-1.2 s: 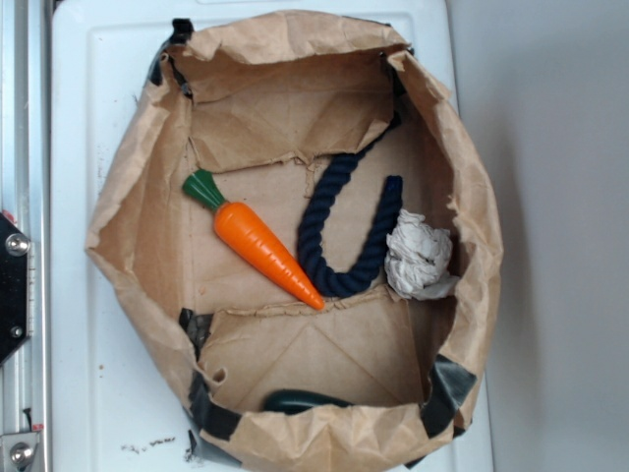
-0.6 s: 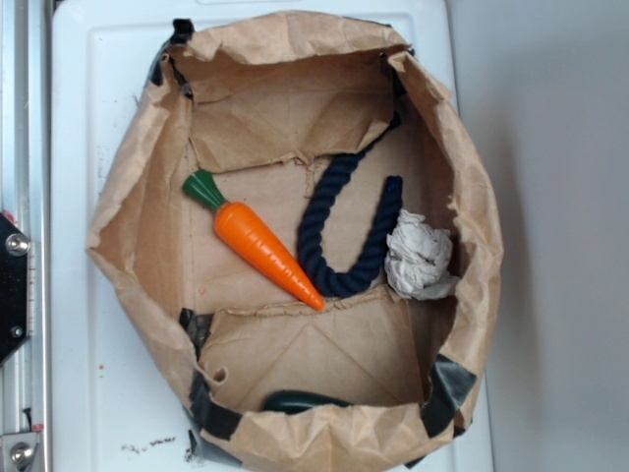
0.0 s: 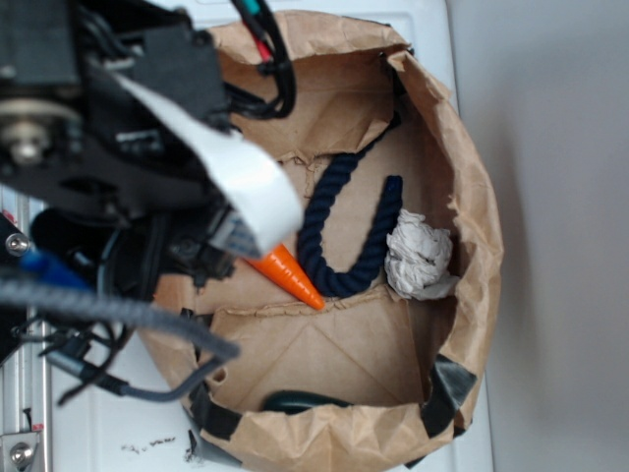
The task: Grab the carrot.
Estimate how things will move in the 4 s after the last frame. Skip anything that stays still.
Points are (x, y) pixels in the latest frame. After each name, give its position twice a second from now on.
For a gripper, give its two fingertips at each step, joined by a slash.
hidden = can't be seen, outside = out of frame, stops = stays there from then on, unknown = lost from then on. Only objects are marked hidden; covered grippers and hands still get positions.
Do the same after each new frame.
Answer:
orange toy carrot: (254, 240) (254, 240) (254, 240) (254, 240) (254, 240) (255, 240) (261, 243) (256, 234) (243, 199)
black robot gripper: (110, 313)/(162, 211) (195, 294)/(246, 203) (228, 265)/(280, 184) (245, 264)/(296, 183) (243, 268)/(295, 188) (243, 270)/(292, 197) (250, 269)/(283, 220) (246, 257)/(271, 216) (235, 223)/(252, 178)

